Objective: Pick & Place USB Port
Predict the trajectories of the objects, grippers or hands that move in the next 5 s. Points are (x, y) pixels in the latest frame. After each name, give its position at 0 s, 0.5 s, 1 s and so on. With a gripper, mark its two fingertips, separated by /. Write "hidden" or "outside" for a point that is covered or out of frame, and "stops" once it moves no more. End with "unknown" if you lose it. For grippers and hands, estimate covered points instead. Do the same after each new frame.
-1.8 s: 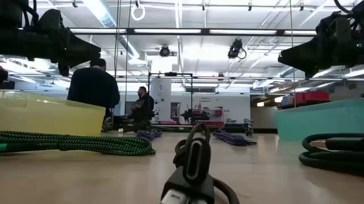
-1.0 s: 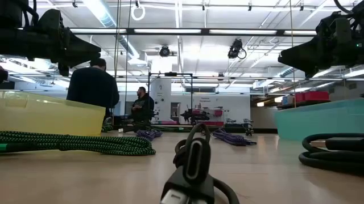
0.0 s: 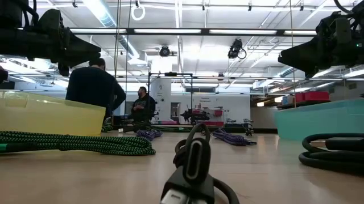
green braided cable: (102, 128) (102, 128) (102, 128) (102, 128) (102, 128) (102, 128) (107, 102) (111, 75) (121, 50) (153, 28) (178, 11)
robot's left gripper: (100, 56)/(101, 51) (96, 47)/(98, 42) (104, 71)/(109, 69) (107, 103)/(112, 102) (95, 122)/(107, 120) (90, 129)/(105, 127) (98, 128)/(98, 128) (104, 104)/(104, 104) (131, 33)/(131, 32) (176, 5)/(176, 4) outside
robot's right gripper: (280, 54)/(278, 60) (279, 42)/(278, 49) (281, 33)/(279, 42) (283, 31)/(279, 40) (283, 31)/(279, 39) (284, 30)/(280, 38) (285, 26)/(281, 35) (284, 29)/(280, 37) (283, 28)/(279, 38) (254, 10)/(250, 20) outside/(202, 7)

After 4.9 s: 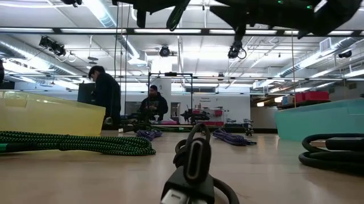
green braided cable: (178, 11) (178, 12) (184, 18) (196, 28) (280, 54) (326, 84) (338, 93) hidden hidden hidden hidden
robot's left gripper: outside (182, 3)/(182, 2) outside (179, 9)/(181, 3) (154, 27)/(157, 24) (152, 29)/(155, 27) (151, 31)/(154, 29) (150, 32)/(152, 30) (154, 62)/(157, 61) (161, 93)/(166, 93) (156, 118)/(164, 121)
robot's right gripper: outside/(208, 8) outside outside (198, 14)/(198, 14) (274, 44)/(274, 44) (320, 81)/(320, 81) (333, 93)/(333, 93) (327, 103)/(333, 103) (260, 62)/(268, 67) (228, 20)/(231, 31) (223, 14)/(224, 25)

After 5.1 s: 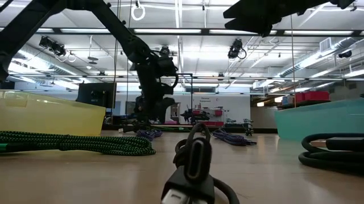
green braided cable: (162, 129) (162, 129) (158, 121) (154, 113) (174, 66) (200, 10) (201, 8) (202, 7) (205, 12) (218, 28) (302, 56)
robot's left gripper: (156, 121)/(163, 123) (153, 124)/(161, 126) (153, 132)/(156, 133) (150, 115)/(151, 115) (167, 59)/(167, 58) (190, 22)/(191, 21) (203, 13)/(204, 12) (203, 14)/(203, 13) (206, 20)/(206, 19) (198, 29)/(200, 24) (175, 41)/(178, 37)
robot's right gripper: (223, 15)/(224, 26) (223, 14)/(224, 25) (223, 14)/(224, 25) (223, 19)/(224, 30) (222, 38)/(225, 47) (218, 28)/(221, 40) outside/(220, 12) outside/(214, 10) outside/(201, 3) (210, 16)/(211, 17) (287, 68)/(287, 69)

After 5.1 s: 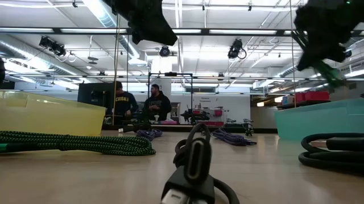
green braided cable: (318, 61) (338, 83) hidden hidden hidden hidden hidden hidden hidden hidden hidden
green braided cable: (69, 143) (69, 143) (69, 143) (69, 143) (69, 143) (69, 143) (70, 144) (70, 144) (89, 117) (119, 78) (147, 41)
robot's left gripper: (174, 43)/(176, 39) (168, 50)/(170, 47) (168, 51)/(170, 47) (134, 40)/(131, 30) (79, 77)/(72, 65) (80, 113)/(74, 105) (71, 136)/(65, 130) (61, 164)/(55, 162) (70, 151)/(70, 151) (147, 49)/(147, 48) (152, 8)/(152, 7)
robot's right gripper: (299, 71)/(299, 71) (334, 104)/(335, 105) (316, 98)/(324, 103) (266, 37)/(269, 50) (253, 14)/(253, 29) (247, 7)/(246, 23) (247, 7)/(246, 23) (247, 7)/(246, 22) (246, 10)/(246, 25) (245, 18)/(246, 31) (240, 5)/(239, 20)

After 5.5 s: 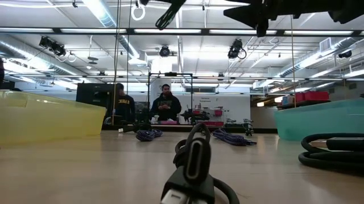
green braided cable: (176, 5) (197, 17) (170, 15) (151, 13) (160, 13) (169, 12) (169, 13) (195, 20) (250, 47) (311, 79) hidden
robot's left gripper: (183, 2)/(183, 2) (196, 19)/(197, 19) (161, 26)/(161, 25) (159, 12)/(159, 11) (173, 10)/(173, 9) (173, 9)/(173, 8) (173, 9)/(173, 5) (167, 13)/(167, 7) (156, 17)/(156, 11) (155, 22)/(155, 16) (155, 23)/(155, 17)
robot's right gripper: outside/(223, 11) outside/(220, 9) (219, 5)/(219, 18) outside/(212, 10) outside outside/(176, 3) outside (191, 10)/(191, 10) (260, 35)/(260, 35) (318, 75)/(318, 75) (330, 89)/(331, 89)

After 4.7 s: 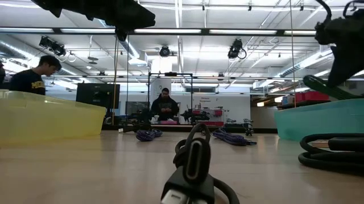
purple braided cable: (149, 135) (149, 135) (149, 135) (149, 135) (149, 135) (149, 135) (150, 135) (151, 135) (153, 135) (168, 96) (182, 57)
robot's left gripper: (155, 23)/(155, 17) (155, 23)/(155, 17) (154, 35)/(155, 30) (151, 83)/(154, 77) (144, 112)/(149, 107) (151, 113)/(158, 105) (148, 123)/(155, 117) (146, 128)/(155, 122) (150, 138)/(159, 133) (150, 142)/(151, 141) (166, 98)/(166, 98)
robot's right gripper: (330, 88)/(330, 88) (327, 88)/(329, 89) (294, 65)/(298, 69) (262, 13)/(263, 20) (257, 13)/(259, 20) (257, 10)/(258, 17) (257, 10)/(258, 16) (256, 9)/(258, 16) (256, 8)/(258, 15) (256, 9)/(258, 15) (257, 11)/(259, 18)

